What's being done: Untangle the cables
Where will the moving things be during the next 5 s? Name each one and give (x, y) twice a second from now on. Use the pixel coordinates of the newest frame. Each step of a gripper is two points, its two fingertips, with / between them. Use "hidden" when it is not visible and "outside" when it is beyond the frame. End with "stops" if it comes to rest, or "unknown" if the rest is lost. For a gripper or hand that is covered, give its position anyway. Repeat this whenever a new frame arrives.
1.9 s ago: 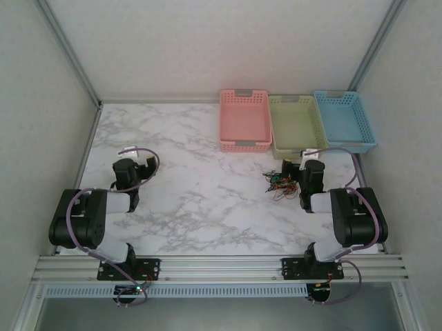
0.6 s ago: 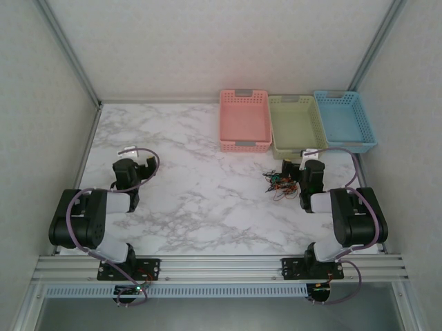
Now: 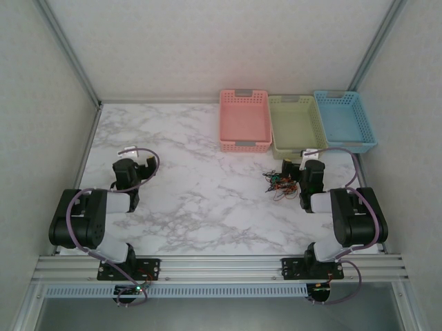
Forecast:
pink plastic basket: (245, 121) (245, 121) (245, 121) (245, 121) (245, 121) (241, 118) (228, 118) (212, 120) (197, 122) (184, 123) (182, 123)
green plastic basket: (296, 126) (296, 126) (296, 126) (296, 126) (296, 126) (292, 123) (279, 121) (264, 121) (248, 121) (236, 122) (234, 122)
blue plastic basket: (344, 121) (344, 121) (344, 121) (344, 121) (344, 121) (341, 121) (329, 120) (312, 118) (296, 116) (284, 115) (282, 115)
left gripper: (153, 173)/(151, 157) (152, 174)/(151, 157) (146, 181)/(144, 166) (140, 189)/(137, 175) (141, 192)/(137, 179) stops
right gripper: (284, 176)/(286, 160) (288, 163)/(291, 147) (295, 145)/(299, 131) (302, 127)/(307, 114) (306, 124)/(311, 111) (307, 125)/(310, 112) (297, 125)/(299, 111) (281, 124)/(283, 111) (266, 124)/(266, 110) (253, 124)/(254, 110) (250, 117)/(251, 103)

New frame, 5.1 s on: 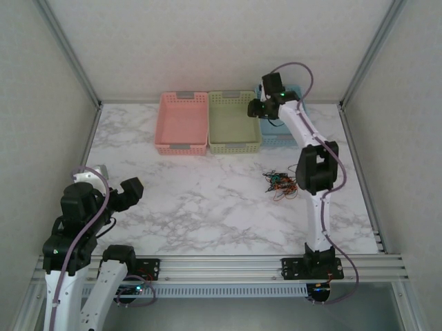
tangled cable bundle: (282, 183) (282, 183) (279, 184) (264, 186) (252, 187) (242, 189) (231, 190) stops
thin orange cable: (286, 188) (286, 188) (283, 188) (269, 189) (258, 190) (248, 190) (238, 190) stops
short black cable: (279, 181) (279, 181) (276, 182) (261, 184) (249, 187) (238, 189) (228, 191) stops
left gripper: (142, 192)/(138, 179) (142, 192)/(138, 179) (142, 192)/(138, 179) (140, 191)/(137, 178) (142, 190)/(139, 176) (147, 188)/(145, 174) (152, 186)/(150, 172) (211, 197)/(210, 185) (229, 188)/(228, 175) (230, 190)/(229, 179) (229, 192)/(229, 184)
right gripper: (249, 116)/(251, 102) (267, 137)/(269, 123) (270, 181)/(271, 167) (260, 184)/(258, 169) (253, 183)/(251, 169) (248, 180)/(246, 166) (243, 177)/(242, 163) (245, 184)/(245, 170) (246, 188)/(246, 177) (243, 188)/(243, 180) (242, 186)/(242, 182)

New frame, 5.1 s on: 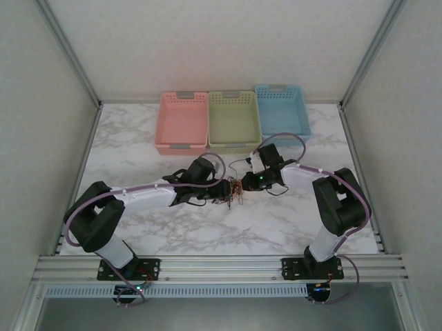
tangled cable bundle: (229, 191) (229, 192) (233, 192) (234, 192) (235, 191) (229, 189) (198, 184) (176, 187) (160, 179) (143, 177) (145, 182)
short black cable: (226, 192) (227, 192) (230, 192) (231, 192) (232, 191) (226, 189) (196, 183) (174, 187) (158, 179) (141, 177) (143, 182)
left gripper: (229, 192)/(229, 185) (222, 193)/(222, 189) (217, 195)/(217, 191) (219, 196)/(219, 190) (223, 192)/(223, 188) (213, 189)/(213, 186) (182, 185)/(181, 182) (160, 186)/(160, 183) (144, 181)/(143, 178) (128, 180)/(127, 178) (130, 184)/(128, 182)
right gripper: (242, 185)/(242, 182) (245, 185)/(245, 182) (252, 186)/(252, 183) (254, 188)/(254, 185) (256, 188)/(256, 185) (257, 188)/(257, 185) (263, 186)/(263, 183) (278, 186)/(279, 183) (293, 186)/(295, 184) (304, 188)/(305, 185) (309, 190)/(310, 186)

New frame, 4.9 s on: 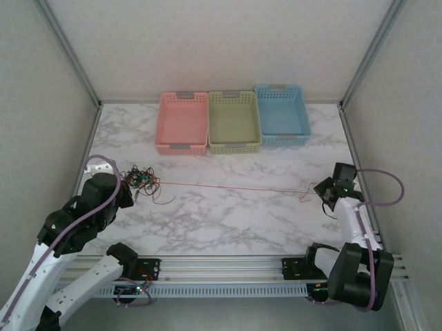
tangled cable bundle: (142, 181) (161, 186) (176, 191) (178, 192) (178, 192) (178, 192) (185, 189) (201, 184) (218, 178) (226, 177) (223, 182)
thin orange cable: (231, 188) (235, 193) (239, 197) (240, 197) (240, 197) (240, 197) (243, 197) (253, 193) (262, 190) stops
short black cable: (139, 181) (159, 187) (175, 192) (176, 192) (177, 192) (177, 192) (183, 190) (200, 184) (216, 178) (224, 177) (221, 183)
left gripper: (126, 183)/(124, 181) (146, 185)/(145, 183) (162, 186)/(161, 183) (163, 187)/(162, 184) (164, 187)/(163, 184) (164, 187)/(163, 184) (161, 187)/(160, 184) (155, 186)/(154, 183) (149, 186)/(147, 182) (157, 187)/(156, 182) (188, 189)/(189, 183)
right gripper: (314, 190)/(315, 188) (290, 186)/(292, 179) (265, 183)/(267, 170) (219, 197)/(212, 188) (215, 199)/(204, 195) (209, 191)/(202, 188) (215, 185)/(212, 182) (240, 182)/(239, 179) (265, 179)/(266, 176) (280, 177)/(281, 175) (278, 178)/(279, 175)

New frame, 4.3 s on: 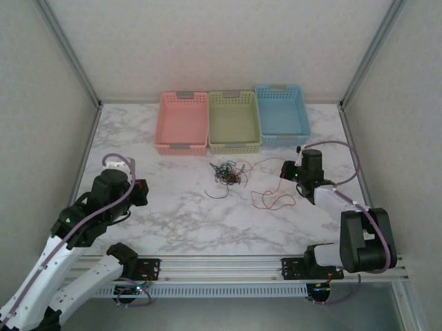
tangled cable bundle: (228, 174) (224, 180) (221, 185) (217, 190) (217, 191) (216, 191) (217, 191) (217, 191) (218, 191) (225, 189) (231, 188)
short black cable: (226, 174) (222, 180) (219, 186) (215, 192) (215, 192) (215, 193) (216, 193) (216, 193) (217, 194) (184, 186) (153, 179)
left gripper: (145, 185)/(143, 181) (175, 188)/(176, 183) (206, 191)/(209, 184) (236, 194)/(242, 185) (230, 197)/(241, 193) (225, 200)/(236, 198) (225, 201)/(235, 200) (226, 201)/(232, 201) (227, 202)/(230, 202) (173, 189)/(174, 187) (124, 177)/(122, 173)

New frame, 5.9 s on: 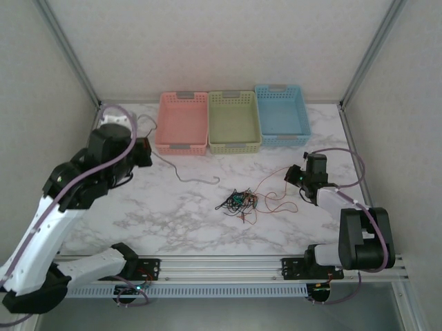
short black cable: (170, 157) (172, 143) (174, 129) (176, 124) (179, 126) stops
left gripper: (148, 143)/(146, 140) (162, 130)/(161, 126) (176, 116)/(175, 112) (184, 113)/(184, 107) (189, 117)/(188, 108) (194, 121)/(192, 109) (205, 152)/(205, 139) (234, 192)/(237, 179) (236, 203)/(246, 196) (234, 207)/(248, 205) (235, 209)/(248, 208)

